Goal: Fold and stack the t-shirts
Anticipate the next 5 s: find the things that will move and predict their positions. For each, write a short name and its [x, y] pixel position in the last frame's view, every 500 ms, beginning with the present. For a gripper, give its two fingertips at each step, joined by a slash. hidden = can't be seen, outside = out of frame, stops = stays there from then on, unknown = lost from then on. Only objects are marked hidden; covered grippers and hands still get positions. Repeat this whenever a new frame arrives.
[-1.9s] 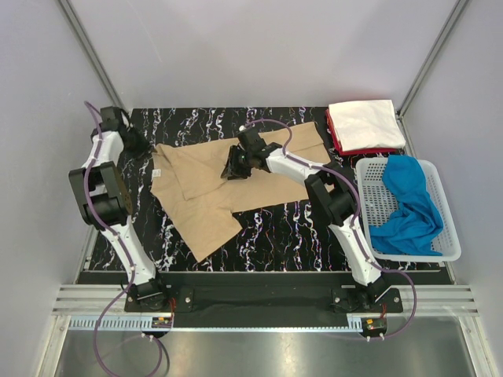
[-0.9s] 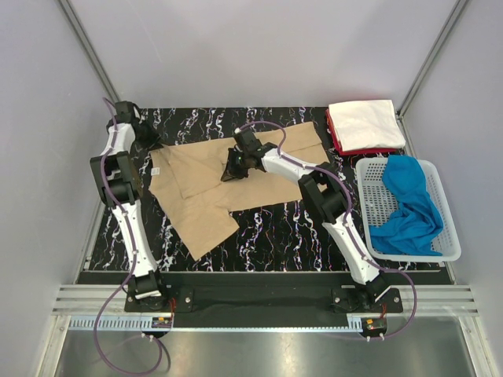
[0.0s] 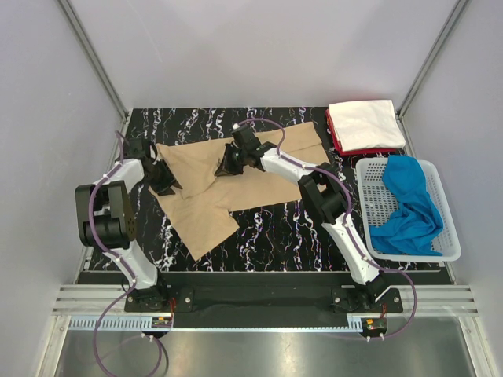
robot's left gripper: [175, 193]/[181, 188] [179, 193]/[184, 188] [181, 193]/[182, 192] [181, 187]/[183, 186] [183, 190]/[186, 188] [183, 189]/[183, 189] [178, 180]/[178, 180] [180, 188]/[180, 188] [182, 191]/[182, 191] [180, 198]/[183, 196] [168, 155]/[173, 152]
robot's right gripper: [216, 174]/[216, 174] [217, 177]/[217, 177] [217, 176]/[217, 176] [216, 174]/[216, 174] [215, 173]/[215, 173] [210, 167]/[213, 168] [212, 168]/[217, 170] [218, 176]/[224, 177] [220, 176]/[224, 177] [222, 175]/[227, 176] [243, 159]/[249, 161]

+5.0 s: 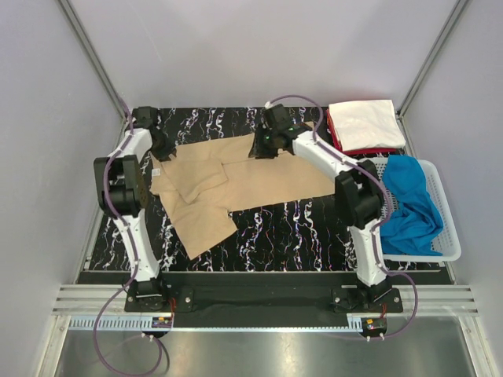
tan t-shirt: [234, 177] [233, 171] [233, 171] [233, 170] [233, 170] [233, 169] [234, 169] stops
robot's left gripper: [170, 159]/[174, 156] [173, 138]/[177, 135] [175, 131]/[181, 126] [171, 206]/[180, 200] [177, 240]/[183, 236] [180, 241]/[180, 240] [177, 219]/[177, 219] [173, 211]/[173, 211] [174, 207]/[174, 207] [176, 205]/[176, 205] [168, 183]/[168, 183]
robot's right gripper: [249, 156]/[255, 157] [277, 159]/[284, 161] [287, 169]/[294, 170] [283, 174]/[289, 176] [284, 173]/[291, 175] [284, 174]/[291, 176] [308, 176]/[317, 180] [328, 190]/[336, 197] [327, 190]/[333, 198] [330, 195]/[331, 196] [325, 184]/[325, 184]

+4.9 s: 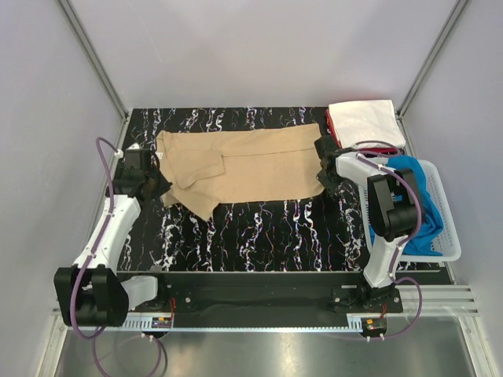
tan t-shirt: [236, 167] [238, 160] [238, 157] stops
robot's left gripper: [168, 187]/[168, 187] [158, 165]/[158, 165] [165, 150]/[165, 150] [164, 143]/[164, 143] [166, 141]/[166, 141] [167, 139]/[167, 139] [170, 142]/[170, 142] [176, 130]/[176, 130] [179, 123]/[181, 121] [165, 159]/[169, 154] [162, 180]/[166, 176]
robot's right gripper: [327, 187]/[327, 187] [320, 159]/[320, 159] [322, 154]/[322, 154] [324, 153]/[324, 153] [323, 149]/[323, 149] [323, 147]/[323, 147] [320, 146]/[323, 147] [317, 144]/[321, 146] [317, 144]/[320, 146] [312, 149]/[316, 151] [311, 157]/[315, 158]

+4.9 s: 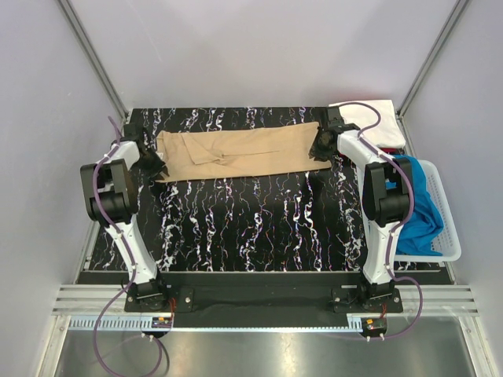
tan t-shirt: [240, 153] [235, 156] stops
robot's left gripper: [163, 179]/[167, 176] [153, 182]/[158, 179] [168, 163]/[175, 158] [179, 166]/[185, 161] [185, 167]/[188, 164] [193, 165]/[193, 165] [199, 165]/[199, 165] [183, 146]/[188, 143] [170, 138]/[174, 135] [172, 144]/[176, 141] [171, 146]/[176, 142]
robot's right gripper: [311, 157]/[314, 158] [314, 169]/[317, 170] [315, 172]/[318, 173] [315, 167]/[319, 168] [315, 167]/[319, 168] [315, 167]/[319, 168] [315, 167]/[319, 168] [305, 164]/[310, 165] [236, 143]/[236, 143] [198, 145]/[198, 145] [204, 163]/[204, 163]

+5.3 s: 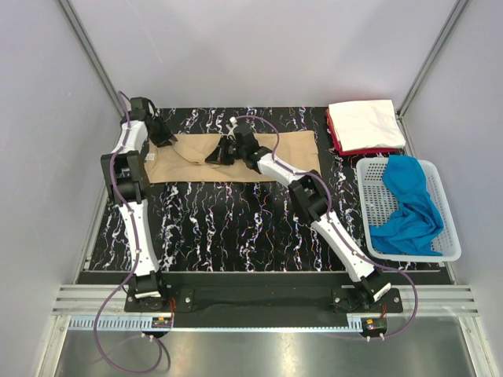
tan t-shirt: [231, 158] [231, 157] [231, 157] [233, 152] [234, 148] [234, 154] [229, 173] [226, 182] stops
robot's left gripper: [171, 143]/[176, 140] [168, 132]/[173, 128] [174, 169]/[180, 165] [171, 153]/[177, 149] [175, 143]/[182, 138] [176, 129]/[184, 124] [214, 167]/[222, 165] [237, 213]/[245, 212] [208, 215]/[218, 213] [190, 135]/[191, 134] [196, 142]/[197, 142]
robot's right gripper: [206, 160]/[206, 160] [210, 146]/[211, 146] [248, 148]/[249, 148] [302, 159]/[302, 159] [309, 177]/[309, 177] [301, 193]/[301, 193] [266, 242]/[266, 242] [298, 198]/[301, 199] [297, 204]/[302, 205] [292, 205]/[297, 206] [290, 206]/[295, 207]

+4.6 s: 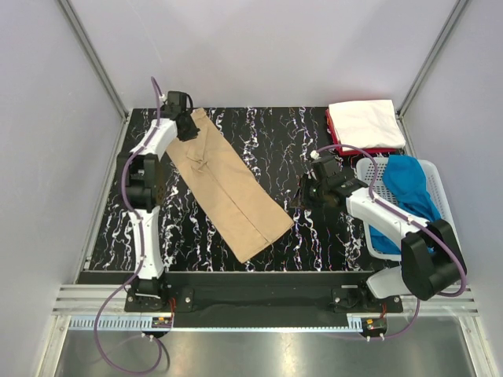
tan t-shirt: [225, 185] [226, 185] [244, 189] [254, 189] stops
robot's left gripper: [193, 137]/[194, 136] [199, 141]/[200, 140] [232, 139]/[234, 138] [258, 134]/[260, 133] [240, 132]/[245, 129] [238, 221]/[246, 221] [224, 236]/[233, 236] [218, 244]/[226, 245] [220, 245]/[220, 245] [231, 236]/[237, 236] [251, 255]/[259, 256]
robot's right gripper: [291, 205]/[296, 206] [290, 206]/[295, 207] [291, 204]/[296, 205] [291, 202]/[296, 204] [290, 208]/[296, 210] [292, 245]/[300, 248] [290, 250]/[297, 252] [289, 248]/[297, 251] [293, 257]/[293, 257] [288, 260]/[288, 260] [288, 261]/[288, 261]

